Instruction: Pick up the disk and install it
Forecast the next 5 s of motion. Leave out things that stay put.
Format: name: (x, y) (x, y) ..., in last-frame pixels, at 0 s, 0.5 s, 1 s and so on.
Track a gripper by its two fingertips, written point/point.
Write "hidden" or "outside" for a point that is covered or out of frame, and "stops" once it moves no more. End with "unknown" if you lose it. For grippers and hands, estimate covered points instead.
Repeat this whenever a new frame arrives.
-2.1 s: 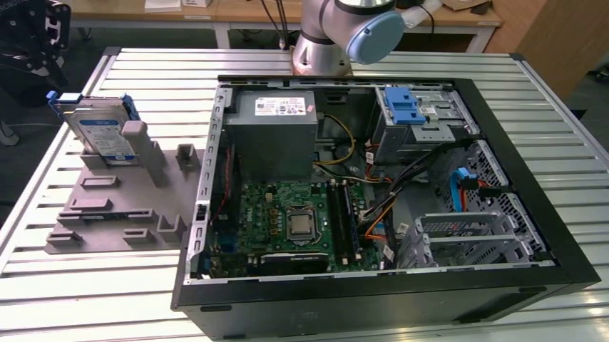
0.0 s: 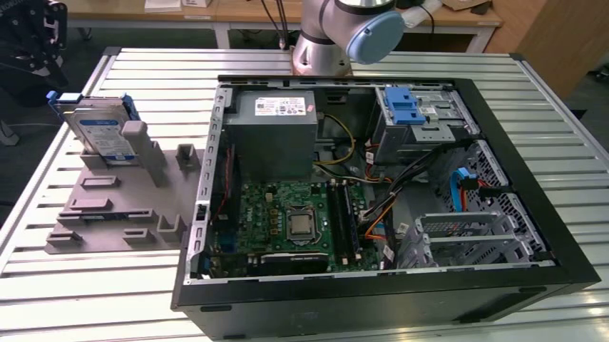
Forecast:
black robot gripper: (60, 89)/(68, 84) (60, 89)/(67, 84) (60, 89)/(67, 84) (60, 89)/(67, 84) (60, 90)/(68, 84) (53, 99)/(71, 81) (50, 105)/(74, 79) (53, 109)/(75, 80) (56, 112)/(77, 82) (59, 114)/(79, 86) (62, 116)/(81, 88)

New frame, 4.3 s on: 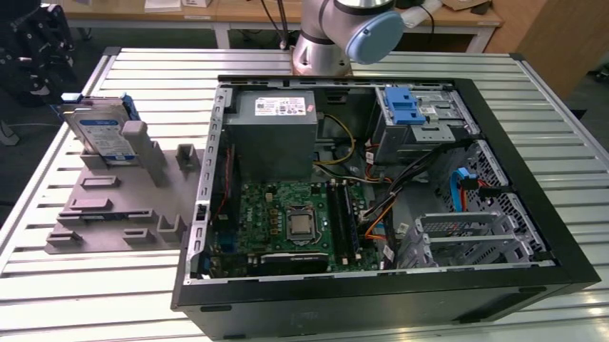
black robot gripper: (58, 113)/(78, 85) (61, 115)/(80, 87) (63, 116)/(82, 89) (64, 117)/(83, 91) (65, 116)/(82, 93) (66, 115)/(82, 96) stops

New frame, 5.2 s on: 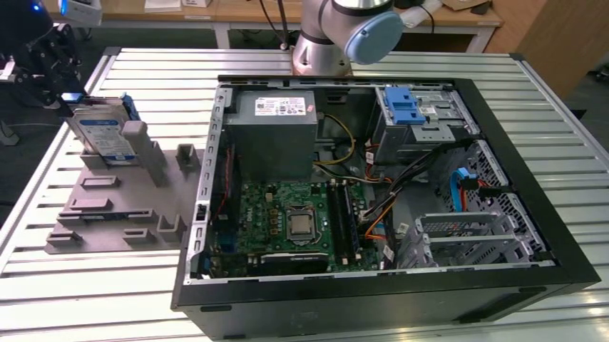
black robot gripper: (70, 117)/(84, 100) (71, 118)/(84, 100) (72, 119)/(85, 101) (73, 120)/(86, 102) (74, 121)/(87, 103) (75, 122)/(87, 104) (77, 122)/(87, 107) (79, 122)/(87, 109) (80, 122)/(86, 111) stops

